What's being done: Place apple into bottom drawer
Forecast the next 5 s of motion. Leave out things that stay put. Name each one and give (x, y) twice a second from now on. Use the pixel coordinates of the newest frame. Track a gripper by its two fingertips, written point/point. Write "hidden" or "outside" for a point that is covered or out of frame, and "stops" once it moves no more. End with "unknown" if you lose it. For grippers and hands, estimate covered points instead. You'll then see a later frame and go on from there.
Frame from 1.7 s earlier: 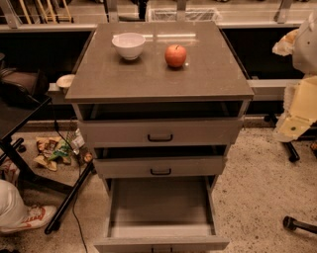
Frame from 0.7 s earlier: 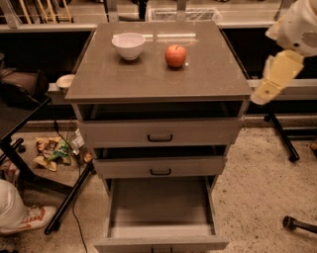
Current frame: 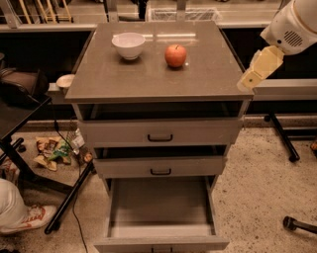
robot gripper: (241, 87)/(263, 35) (224, 80)/(251, 38) (212, 73)/(241, 40) (203, 68)/(231, 41) (193, 66)/(221, 40) (184, 64)/(209, 39) (173, 63)/(196, 39) (164, 62)/(185, 40) (159, 62)/(179, 42) (156, 62)/(175, 44) (159, 59)/(174, 46)

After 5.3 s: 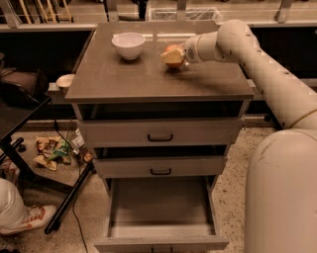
red apple: (174, 56) (178, 53) (182, 54) (185, 57) (189, 60) (194, 71) (191, 90) (190, 109) (190, 128) (188, 145) (186, 156)
robot gripper: (162, 57)/(174, 47) (166, 55)/(178, 44) (169, 57)/(181, 44) (172, 61)/(184, 46) (175, 64)/(187, 48) (178, 78)/(191, 58) (175, 97)/(188, 78) (174, 116)/(187, 97) (173, 134)/(187, 116) (172, 150)/(186, 133) (171, 162)/(184, 145)

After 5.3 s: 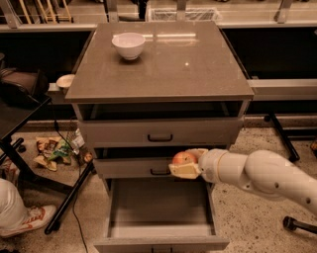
red apple: (185, 164) (181, 180) (178, 188) (173, 195) (169, 202) (168, 203) (167, 205) (166, 206) stops
robot gripper: (170, 169)/(182, 153) (168, 185)/(179, 170) (166, 192)/(177, 179) (162, 198)/(172, 186) (159, 205)/(168, 194) (158, 205)/(167, 195) (158, 207)/(166, 197) (158, 209)/(166, 200) stops

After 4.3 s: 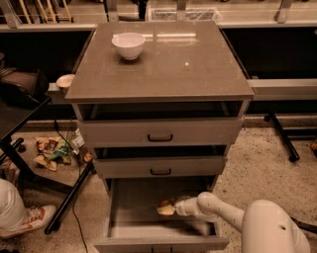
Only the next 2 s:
robot gripper: (158, 210)/(166, 201) (158, 209)/(166, 201) (157, 210)/(167, 199) (158, 211)/(172, 197) (160, 211)/(182, 195)

